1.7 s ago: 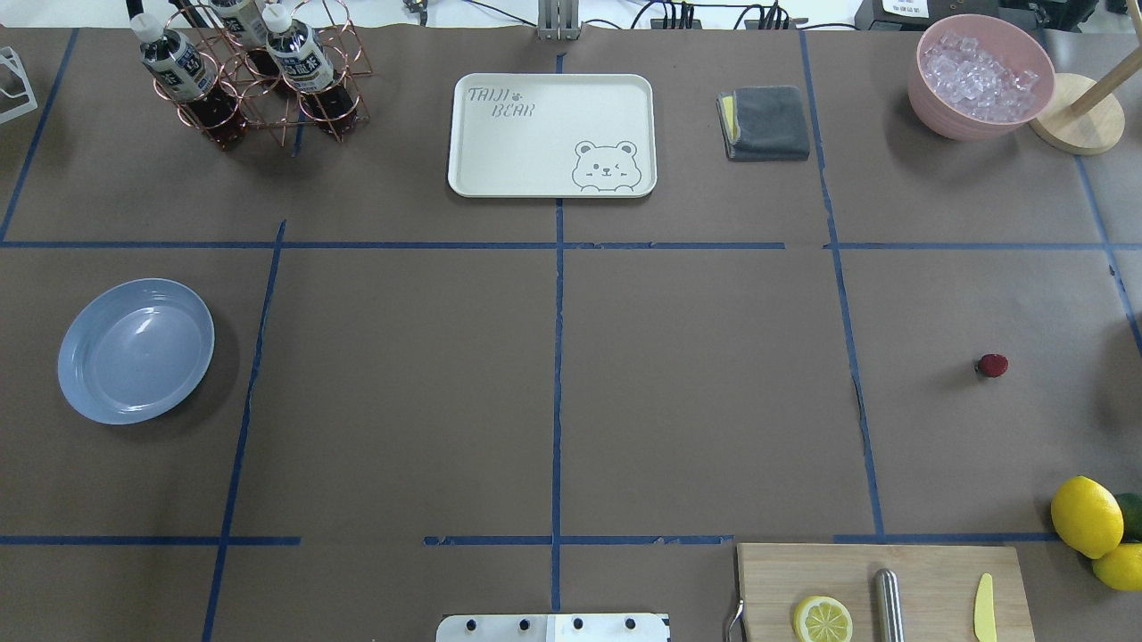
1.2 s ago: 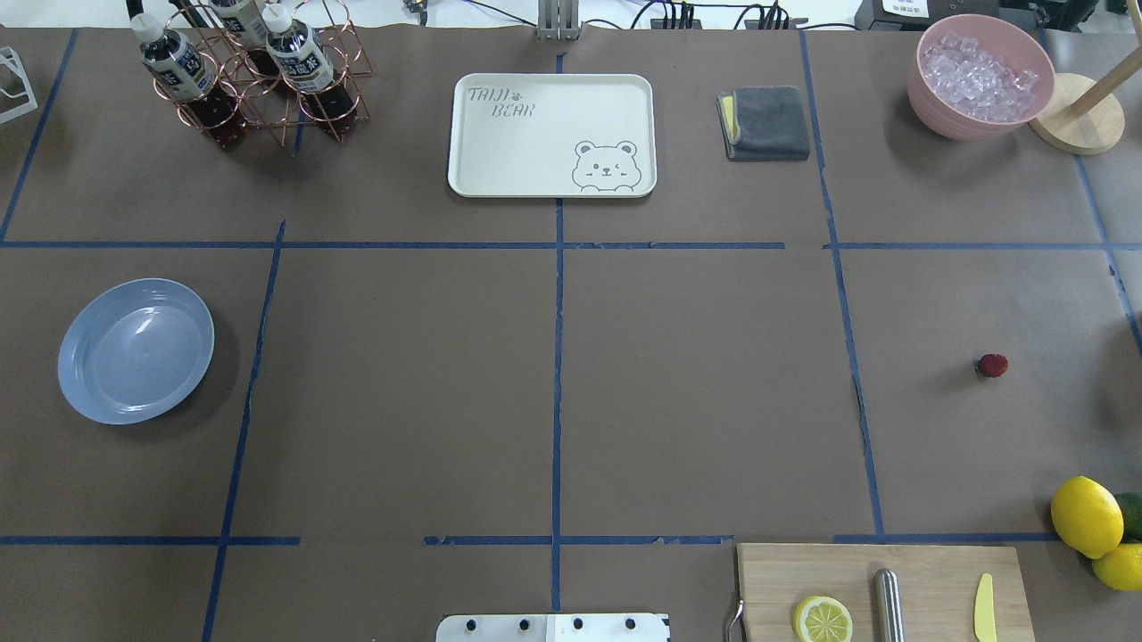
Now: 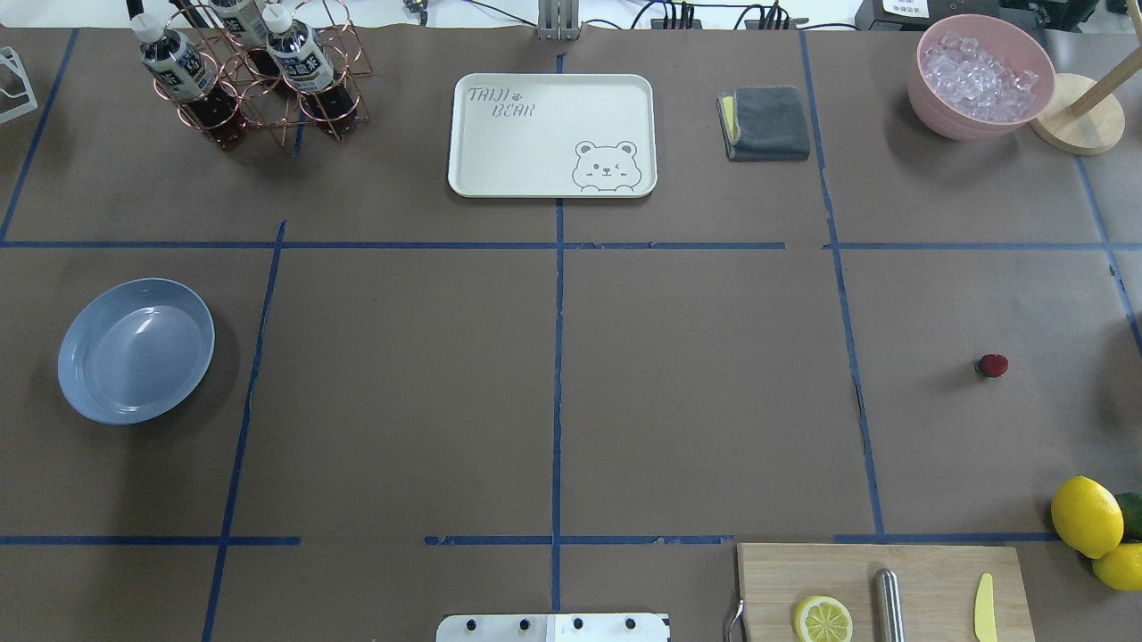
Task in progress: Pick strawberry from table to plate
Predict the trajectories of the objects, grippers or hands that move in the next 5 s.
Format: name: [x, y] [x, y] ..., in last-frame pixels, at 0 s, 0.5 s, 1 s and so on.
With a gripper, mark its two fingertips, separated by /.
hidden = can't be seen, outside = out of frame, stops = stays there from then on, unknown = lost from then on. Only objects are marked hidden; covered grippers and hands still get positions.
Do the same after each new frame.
blue plate: [136, 351] [136, 351] [136, 351] [173, 333] [242, 314] [374, 308] [556, 351] [567, 359] stops
robot's left gripper: outside [36, 318]/[79, 335] [67, 323]/[102, 339] [100, 325]/[103, 327] [188, 293]/[191, 293] [384, 324]/[387, 323] [490, 355]/[493, 355] [503, 364]/[506, 364] [497, 365]/[500, 364] [472, 365]/[497, 363] [435, 340]/[486, 333]
robot's right gripper: outside outside outside outside outside outside outside outside outside [1086, 302]/outside [968, 341]/[1029, 335]

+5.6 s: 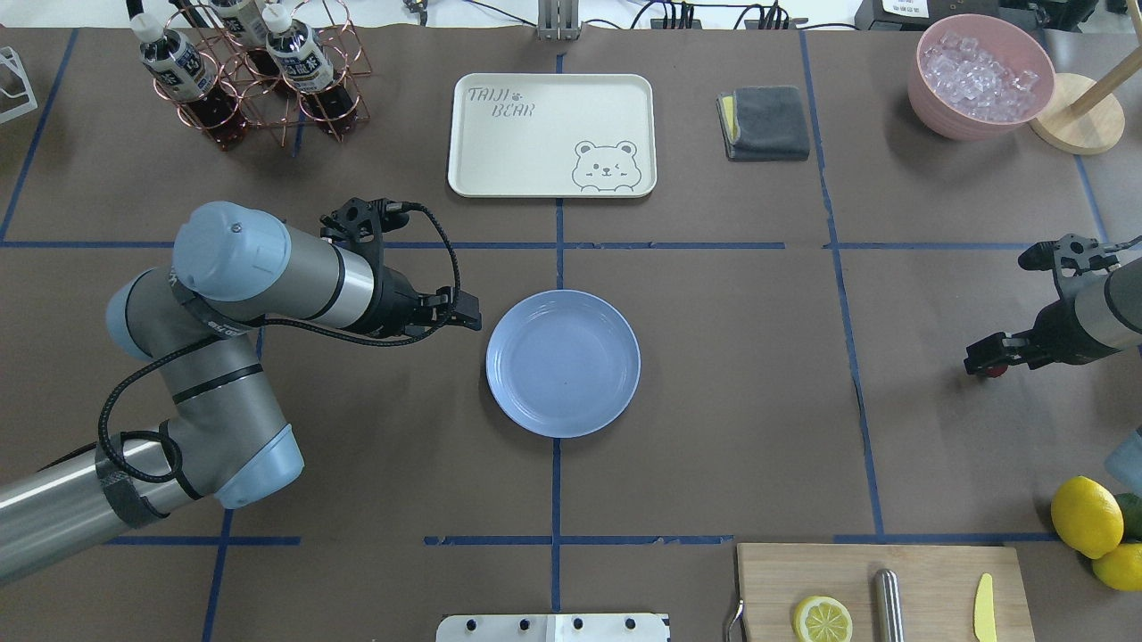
red strawberry: [992, 366] [992, 366] [989, 363] [944, 339] [781, 342] [687, 346] hidden hidden hidden hidden [562, 362]
robot's left gripper: [428, 331]/[480, 324] [425, 332]/[477, 324] [424, 332]/[476, 324] [411, 322]/[463, 315] [319, 319]/[370, 321] [178, 314]/[229, 329] [113, 312]/[167, 333] [110, 311]/[165, 333] [109, 311]/[164, 333] [105, 311]/[160, 332] [3, 280]/[60, 311]
robot's right gripper: [969, 368]/[1026, 363] [969, 369]/[1020, 365] [976, 368]/[998, 366] [922, 340]/[943, 340] [731, 332]/[752, 338] [566, 360]/[589, 368] [552, 360]/[575, 368] [551, 357]/[573, 365] [548, 362]/[578, 372] [539, 346]/[602, 368] [710, 312]/[779, 331]

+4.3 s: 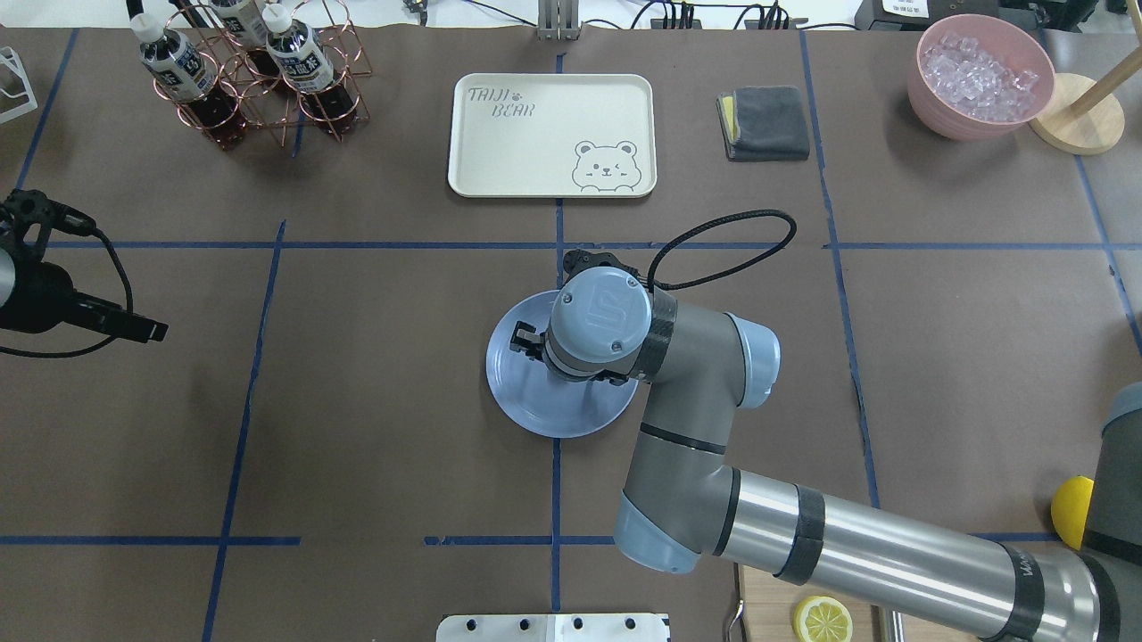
robot's left gripper: [109, 311]/[164, 333] [68, 301]/[123, 326] outside outside outside outside outside outside outside outside outside
robot's right gripper: [538, 356]/[589, 373] [602, 333]/[668, 356] [866, 275]/[937, 285] [1127, 242]/outside outside outside outside outside outside stops

